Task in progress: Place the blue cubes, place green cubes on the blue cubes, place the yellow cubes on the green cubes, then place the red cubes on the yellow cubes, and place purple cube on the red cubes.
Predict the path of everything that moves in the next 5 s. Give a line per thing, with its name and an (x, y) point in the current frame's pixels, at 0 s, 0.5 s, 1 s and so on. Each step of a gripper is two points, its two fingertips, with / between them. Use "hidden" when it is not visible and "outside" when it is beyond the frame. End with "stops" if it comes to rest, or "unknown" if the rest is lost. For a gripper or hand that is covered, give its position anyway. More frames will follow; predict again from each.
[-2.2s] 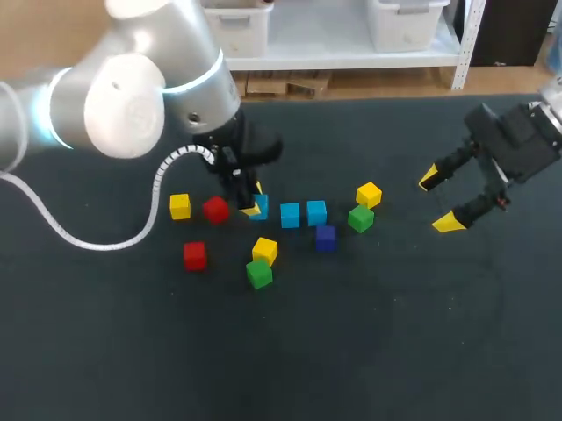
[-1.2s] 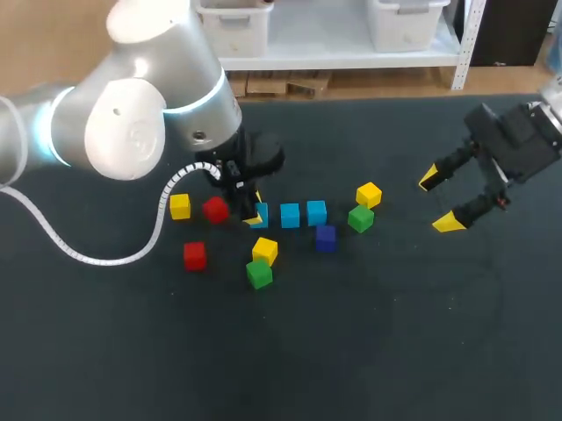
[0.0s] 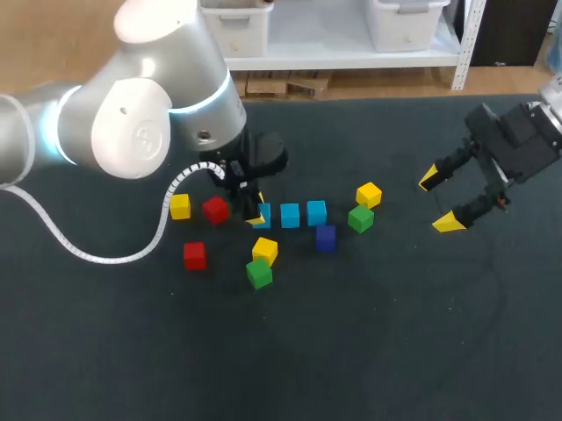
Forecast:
robot's left gripper: (259, 207)/(259, 220) (260, 208)/(260, 221) (259, 206)/(259, 220) (260, 204)/(260, 224) (252, 187)/(252, 226) (230, 184)/(231, 226) (202, 173)/(199, 215) (193, 172)/(188, 213) (202, 196)/(205, 237) (233, 238)/(249, 282) (235, 250)/(255, 293)

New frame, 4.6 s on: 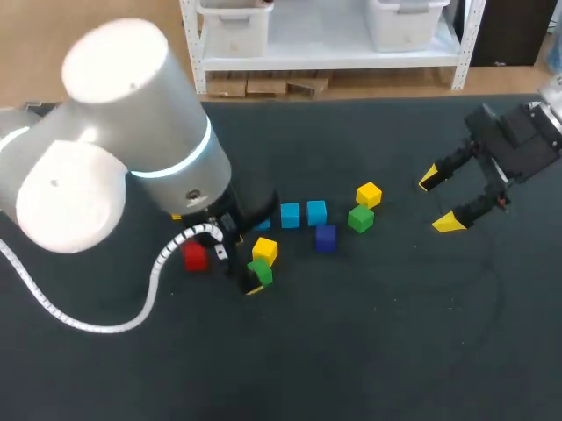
green cube: (259, 274) (259, 274) (259, 272) (260, 263) (257, 247) (244, 210) (253, 194) (270, 194) (276, 198) stops
robot's left gripper: (236, 243)/(253, 287) (235, 250)/(255, 293) (242, 255)/(258, 289) (251, 265)/(257, 279) (249, 240)/(253, 255) (236, 199)/(235, 214) (247, 185)/(245, 198) (269, 186)/(267, 199) (273, 191)/(271, 204) stops

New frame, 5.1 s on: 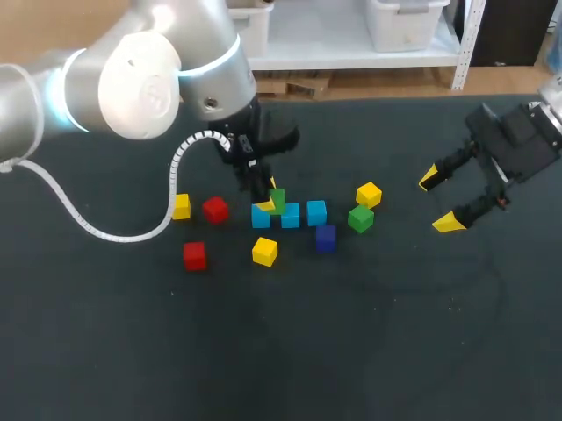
robot's left gripper: (270, 194)/(269, 206) (271, 195)/(269, 207) (271, 195)/(270, 207) (271, 195)/(270, 207) (271, 194)/(269, 208) (270, 181)/(266, 217) (257, 166)/(248, 204) (221, 173)/(213, 214) (181, 178)/(171, 224) (167, 179)/(155, 229) (167, 179)/(155, 230)
robot's right gripper: (436, 226)/(424, 188) (436, 226)/(424, 188) (436, 226)/(424, 188) (436, 226)/(424, 188) (436, 226)/(424, 188) (436, 226)/(424, 188) (436, 226)/(424, 188) (436, 226)/(424, 188) (436, 226)/(424, 188) (436, 226)/(424, 188) (420, 221)/(397, 179)

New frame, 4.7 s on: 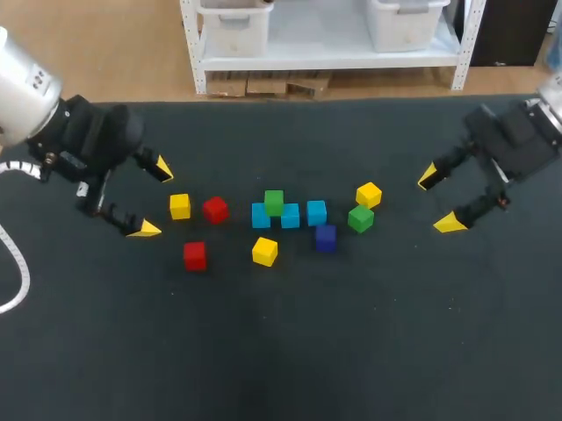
green cube: (361, 218) (361, 218) (361, 218) (361, 218) (363, 221) (361, 215) (348, 194) (324, 193) (308, 197) (305, 199) (305, 200)
robot's right gripper: (437, 226)/(423, 187) (403, 220)/(372, 179) (386, 223)/(349, 188) (377, 223)/(348, 197) (372, 223)/(357, 211) (369, 218)/(359, 206) (354, 198)/(349, 185) (328, 195)/(326, 182) (313, 202)/(311, 189) (311, 204)/(309, 190) (309, 205)/(308, 192)

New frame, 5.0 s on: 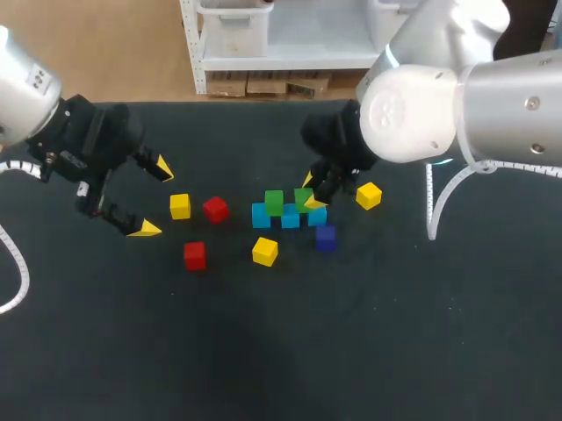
robot's right gripper: (309, 205)/(308, 192) (309, 205)/(307, 192) (309, 205)/(307, 192) (308, 205)/(307, 193) (309, 205)/(307, 191) (310, 205)/(308, 192) (310, 212)/(307, 188) (320, 201)/(318, 164) (351, 200)/(349, 161) (374, 209)/(375, 169) (413, 217)/(410, 176)

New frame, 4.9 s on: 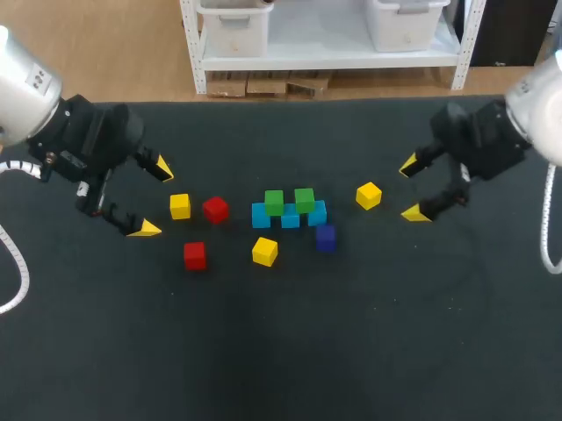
yellow cube: (265, 252) (265, 252) (265, 252) (265, 252) (265, 252) (265, 252) (265, 252) (266, 251) (261, 240) (252, 211) (258, 183)
robot's left gripper: (167, 179)/(155, 230) (167, 179)/(155, 230) (216, 196)/(194, 247) (251, 214)/(226, 260) (268, 219)/(243, 262) (273, 231)/(252, 264) (265, 235)/(250, 264) (265, 239)/(256, 259) (266, 237)/(260, 250) (242, 195)/(238, 210) (252, 172)/(250, 187)
robot's right gripper: (406, 215)/(405, 174) (422, 215)/(416, 175) stops

